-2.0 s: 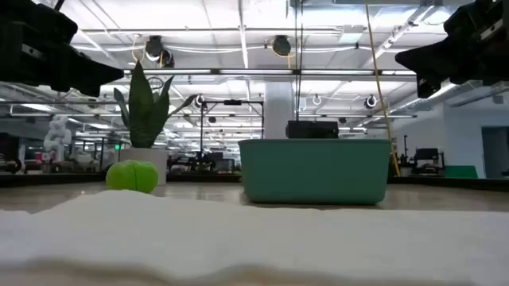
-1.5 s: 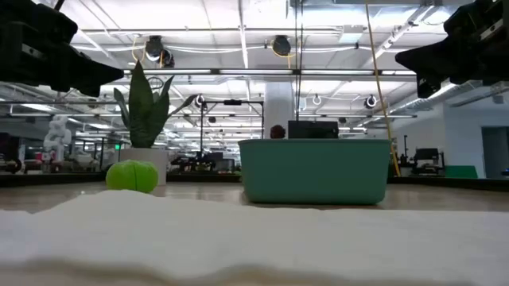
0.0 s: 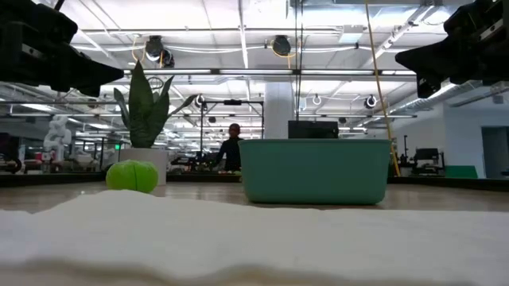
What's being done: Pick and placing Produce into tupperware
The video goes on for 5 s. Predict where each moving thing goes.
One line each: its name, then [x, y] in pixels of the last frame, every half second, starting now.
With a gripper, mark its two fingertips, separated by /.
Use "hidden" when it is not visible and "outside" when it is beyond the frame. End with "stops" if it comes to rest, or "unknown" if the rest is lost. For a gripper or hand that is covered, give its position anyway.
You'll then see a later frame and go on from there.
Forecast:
robot's left gripper: [121, 76]/[121, 76] [121, 76]/[121, 76] [121, 76]/[121, 76] [121, 76]/[121, 76] [121, 76]/[121, 76] [121, 76]/[121, 76] [121, 76]/[121, 76] [121, 76]/[121, 76] [120, 26]/[120, 26] [120, 22]/[120, 22] [131, 7]/[131, 7]
robot's right gripper: [397, 66]/[397, 66] [397, 66]/[397, 66] [397, 66]/[397, 66] [397, 66]/[397, 66] [397, 66]/[397, 66] [397, 66]/[397, 66] [397, 66]/[397, 66] [397, 66]/[397, 66] [397, 65]/[397, 65] [397, 50]/[397, 50] [396, 50]/[396, 50]

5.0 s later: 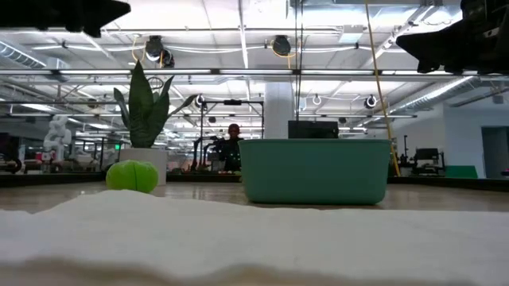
robot's left gripper: [131, 7]/[131, 7] outside [199, 21]/[192, 24] [200, 64]/[171, 70] [189, 104]/[145, 106] [183, 100]/[131, 101] [177, 124]/[118, 133] [169, 138]/[102, 148] [177, 158]/[110, 173] [179, 170]/[112, 184] [194, 155]/[143, 146]
robot's right gripper: [396, 50]/[396, 50] [396, 53]/[396, 53] [396, 57]/[396, 57] [396, 56]/[396, 56] [396, 56]/[396, 56] [396, 56]/[396, 56] [396, 56]/[396, 56] [396, 58]/[396, 58] [395, 61]/[395, 61] stops

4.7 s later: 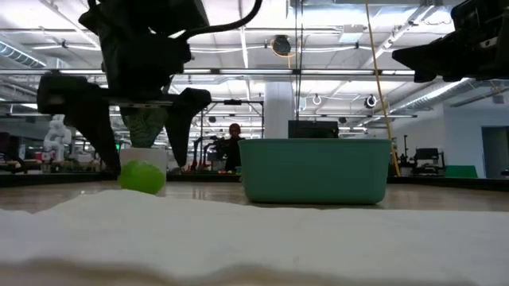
robot's left gripper: [186, 167]/[122, 176] [197, 153]/[162, 131] [202, 150]/[201, 113] [195, 148]/[196, 122] [166, 131]/[175, 113] [159, 137]/[158, 126] [159, 137]/[154, 121] [157, 146]/[149, 135] [157, 165]/[149, 155] [155, 166]/[145, 155] [146, 172]/[136, 165]
robot's right gripper: [394, 63]/[394, 63] [394, 63]/[394, 63] [394, 65]/[394, 65] [394, 71]/[394, 71] [394, 72]/[394, 72] [394, 75]/[394, 75] stops

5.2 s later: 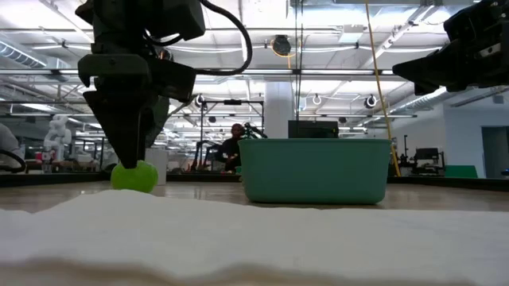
green toy fruit: [134, 177] [134, 177] [134, 177] [134, 177] [134, 177] [134, 177] [135, 177] [137, 174] [150, 154] [175, 111] [174, 90]
robot's left gripper: [143, 177]/[132, 171] [142, 183]/[132, 179] [151, 181]/[142, 178] [150, 181]/[142, 178] [147, 182]/[138, 177] [147, 182]/[139, 178] [147, 181]/[141, 177] [147, 180]/[141, 176] [167, 157]/[160, 151] [197, 110]/[189, 98] [180, 95]/[171, 82]

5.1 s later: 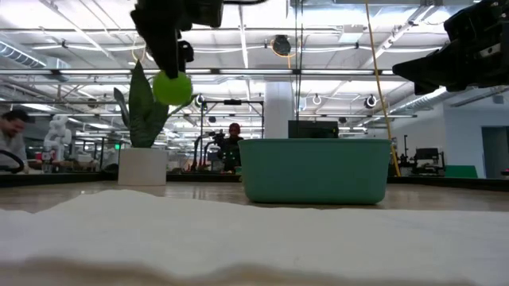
green toy fruit: [173, 87] [207, 75] [235, 56] [252, 40] [260, 29] [276, 70] [283, 93] [284, 105] [284, 117] [295, 110] [292, 138]
robot's left gripper: [183, 94]/[175, 81] [214, 79]/[211, 65] [241, 63]/[241, 44] [256, 47]/[257, 24] [264, 37]/[264, 13] [281, 84]/[282, 59] [286, 117]/[288, 91] [286, 120]/[286, 94] [288, 130]/[289, 108] [298, 117]/[300, 94] [292, 150]/[295, 133]

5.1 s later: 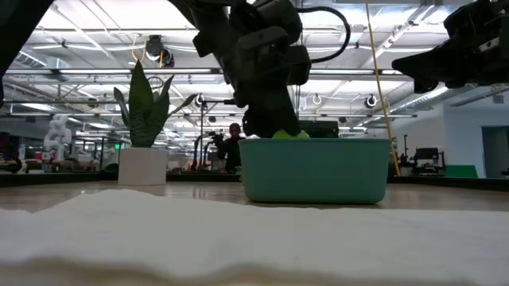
green toy fruit: [290, 146] [281, 130] [273, 131] [284, 115] [295, 113] [292, 147] hidden hidden hidden hidden hidden
robot's left gripper: [294, 151]/[297, 134] [287, 137]/[284, 120] [283, 137]/[276, 125] [298, 105]/[296, 87] [302, 121]/[298, 104] [296, 158]/[289, 146] [292, 168]/[279, 160] [295, 166]/[277, 160] [302, 163]/[285, 156] [305, 175]/[288, 168] [304, 180]/[284, 175]
robot's right gripper: [394, 74]/[394, 74] [394, 74]/[394, 74] [394, 74]/[394, 74] [394, 74]/[394, 74] [394, 77]/[394, 77] [394, 80]/[394, 80] [393, 84]/[393, 84] stops

